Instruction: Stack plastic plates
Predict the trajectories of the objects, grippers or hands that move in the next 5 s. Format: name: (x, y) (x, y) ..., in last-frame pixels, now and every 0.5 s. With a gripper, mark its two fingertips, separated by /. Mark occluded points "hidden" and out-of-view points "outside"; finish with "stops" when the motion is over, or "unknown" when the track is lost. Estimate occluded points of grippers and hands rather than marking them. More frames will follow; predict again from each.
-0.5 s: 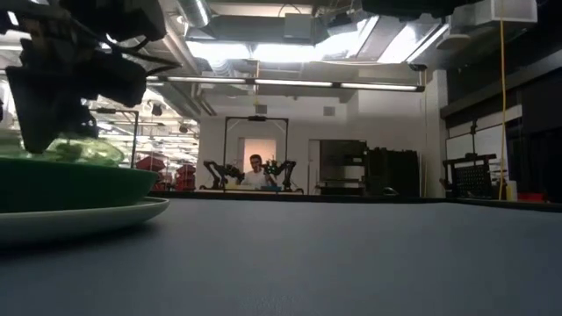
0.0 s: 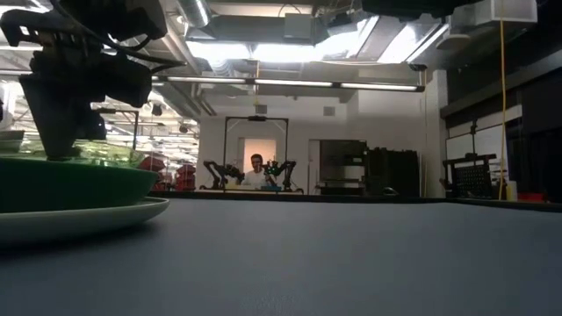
robot's left gripper: (56, 158)/(55, 155) (48, 158)/(42, 145) (28, 150)/(21, 134) (69, 118)/(60, 94) (195, 112)/(193, 98) (254, 28)/(252, 21) outside outside outside (143, 5)/(143, 5) (130, 27)/(130, 27)
robot's right gripper: outside outside outside outside outside/(363, 0) (365, 2)/(362, 5) (363, 8)/(362, 8) outside outside (450, 22)/(450, 22) (457, 45)/(457, 45)

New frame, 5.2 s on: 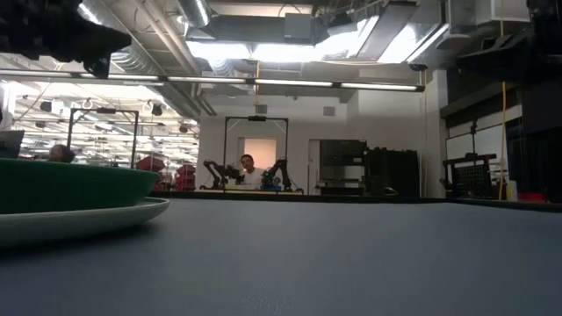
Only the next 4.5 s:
robot's left gripper: (130, 39)/(130, 39) (140, 54)/(140, 54) (144, 74)/(144, 74) (140, 73)/(140, 73) stops
robot's right gripper: (459, 58)/(459, 58) (458, 65)/(458, 65) (456, 66)/(456, 66) (460, 65)/(460, 65) (466, 61)/(466, 61) (459, 65)/(459, 65) (446, 80)/(446, 80) stops

